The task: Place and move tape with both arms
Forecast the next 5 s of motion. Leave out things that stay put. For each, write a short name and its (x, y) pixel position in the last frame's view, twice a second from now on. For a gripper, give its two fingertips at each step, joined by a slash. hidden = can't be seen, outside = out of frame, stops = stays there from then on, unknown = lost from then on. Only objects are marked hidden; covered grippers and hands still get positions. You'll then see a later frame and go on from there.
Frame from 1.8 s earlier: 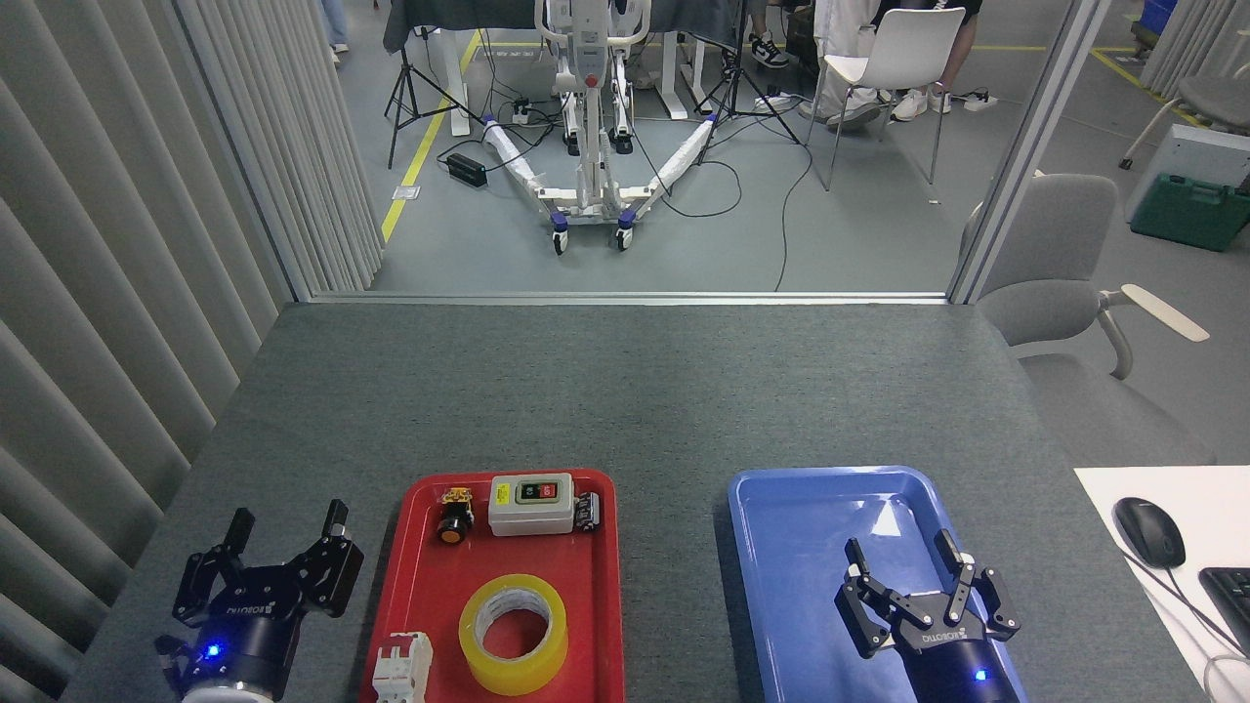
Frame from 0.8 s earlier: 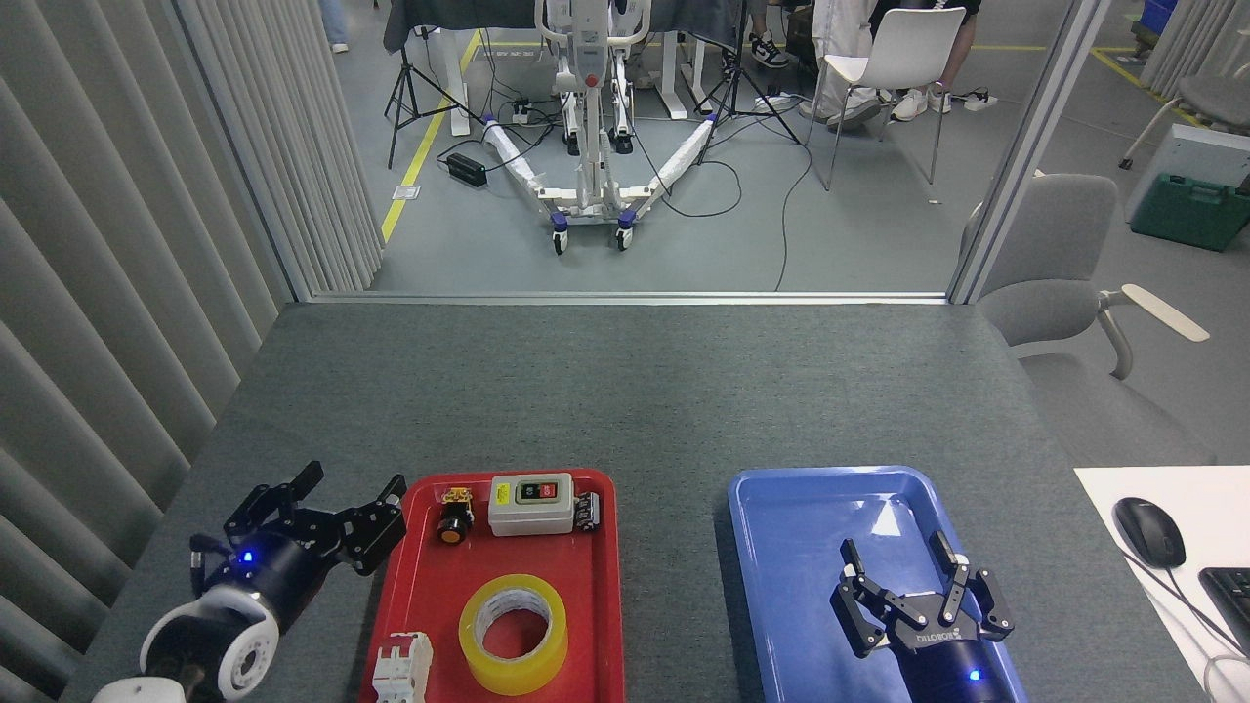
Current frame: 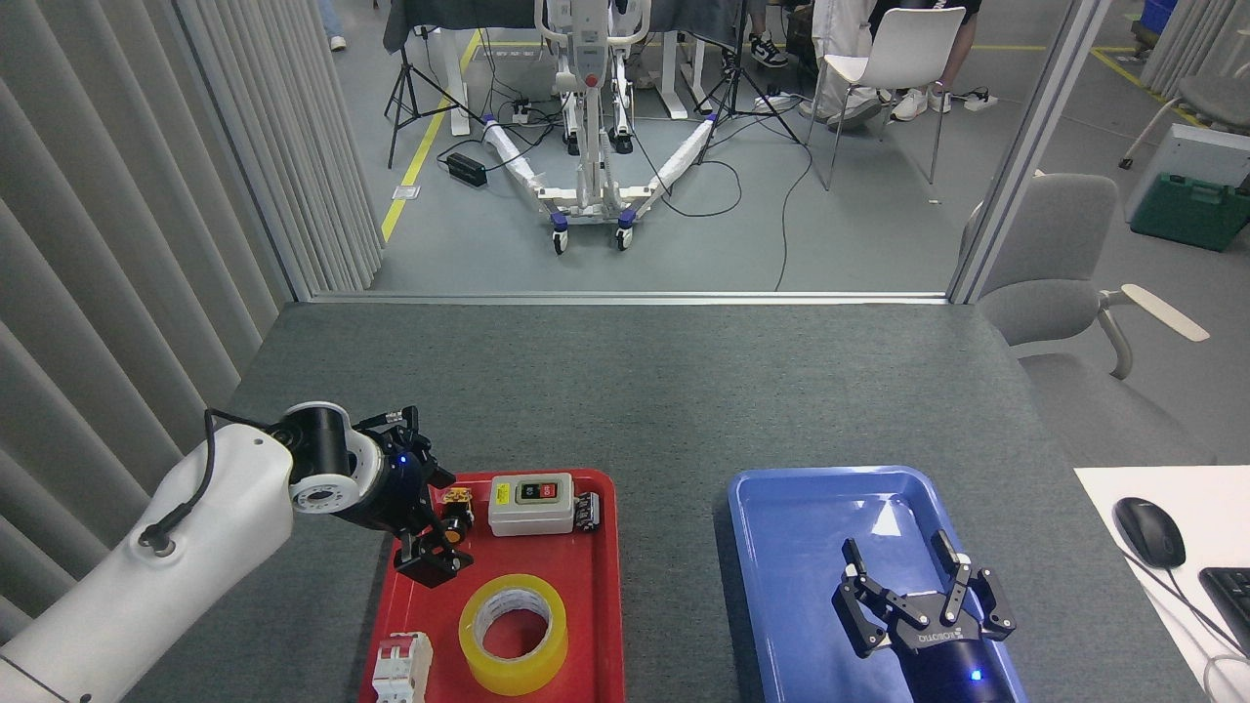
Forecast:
yellow tape roll: (514, 635) (514, 635) (505, 638) (547, 629) (676, 598) (710, 591) (710, 599) (713, 609) (719, 617) (726, 626) (731, 628)
robot's left gripper: (456, 487)/(469, 561) (483, 540)/(503, 608) (458, 587)/(484, 627) (503, 609)/(503, 609) (686, 578)/(686, 578) (705, 572)/(705, 572) (708, 587)/(708, 587) (709, 596)/(709, 596) (714, 602)/(714, 602) (720, 614)/(720, 614) (731, 619)/(731, 619)
robot's right gripper: (928, 534)/(847, 544) (933, 534)/(851, 544) (936, 535)/(854, 547) (937, 535)/(855, 547) (924, 536)/(844, 554) (950, 577)/(891, 635) (923, 590)/(865, 662) (843, 630)/outside (780, 633)/outside (746, 657)/(726, 701) (740, 670)/(732, 687)

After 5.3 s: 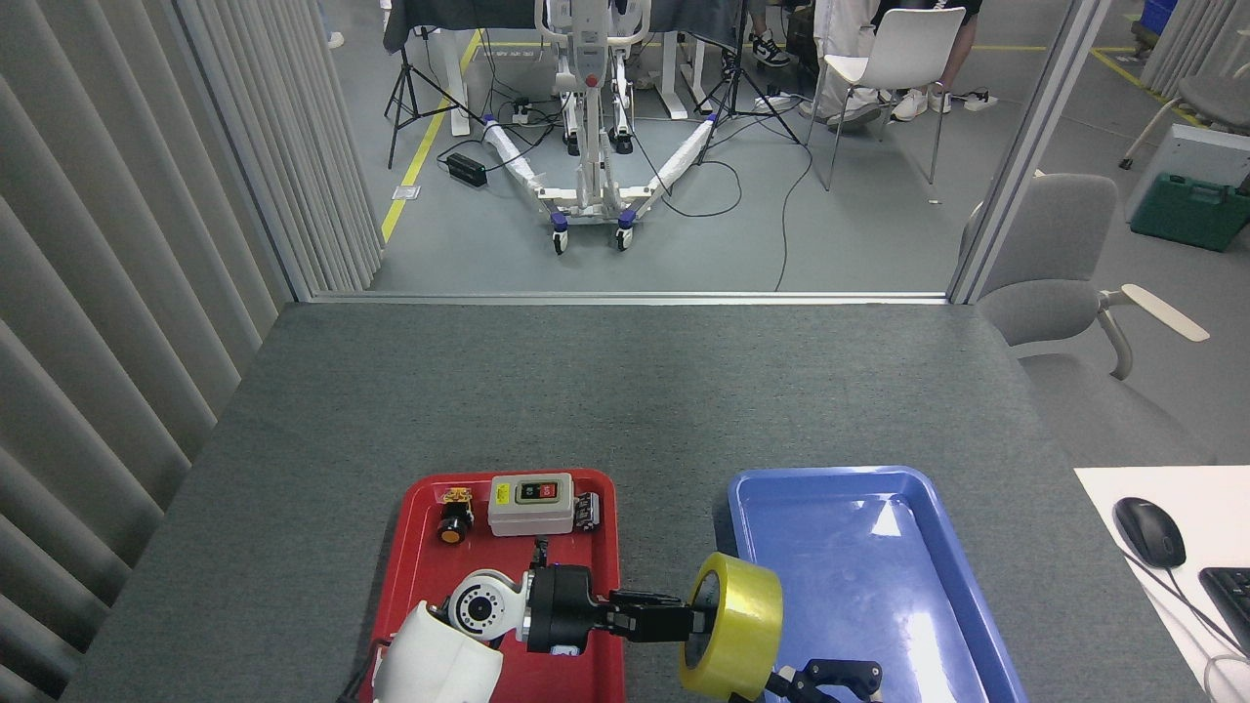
yellow tape roll: (732, 627) (762, 611) (817, 571) (864, 562) (877, 594) (896, 593) (907, 609) (889, 612) (861, 615) stops
robot's left gripper: (722, 613)/(736, 624) (649, 564)/(663, 580) (460, 512)/(502, 515) (351, 506)/(416, 506) (296, 501)/(365, 498) (292, 504)/(358, 498) (296, 519)/(360, 508) (321, 511)/(396, 512) (319, 516)/(393, 515) (301, 518)/(377, 517) (286, 518)/(363, 518)
robot's right gripper: (740, 672)/(736, 682) (747, 673)/(747, 673) (801, 626)/(801, 626) (845, 609)/(845, 609) (869, 639)/(869, 639) (887, 617)/(887, 617) (895, 632)/(885, 638) (931, 600)/(871, 623) (921, 521)/(861, 538) (950, 513)/(875, 529) (975, 531)/(892, 540)

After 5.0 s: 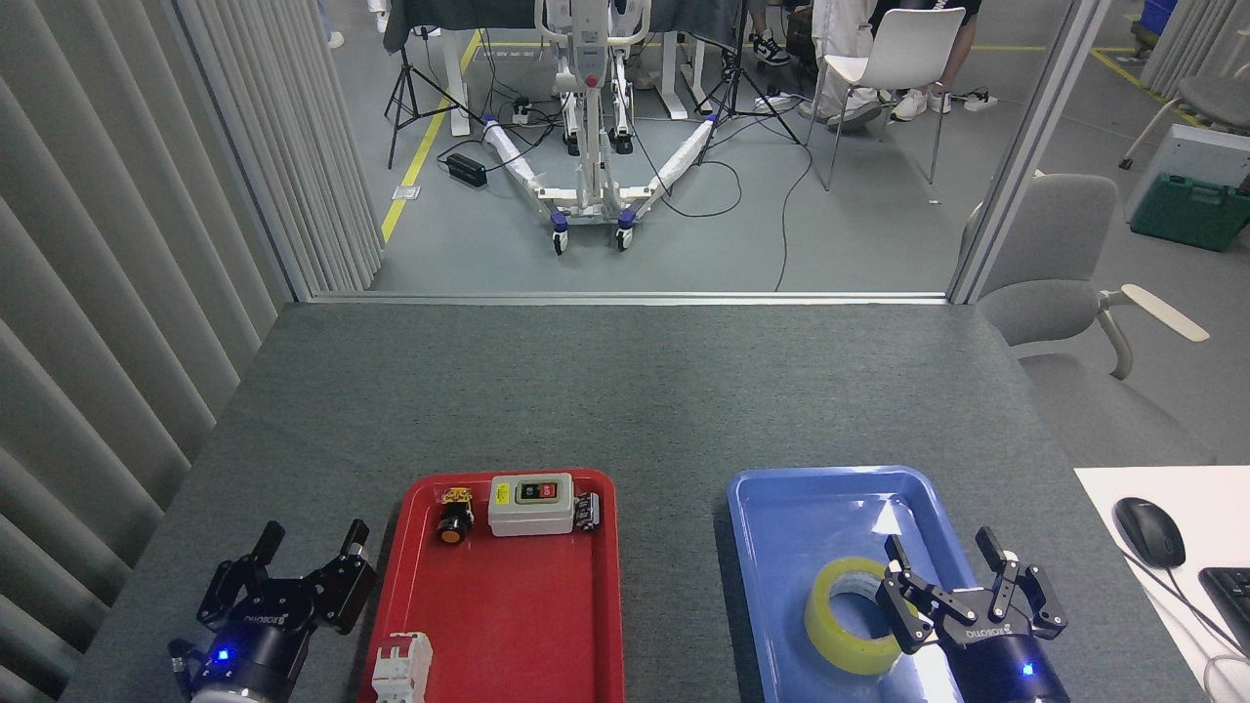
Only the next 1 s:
robot's left gripper: (286, 518)/(363, 518) (278, 539)/(361, 545) (268, 531)/(351, 539)

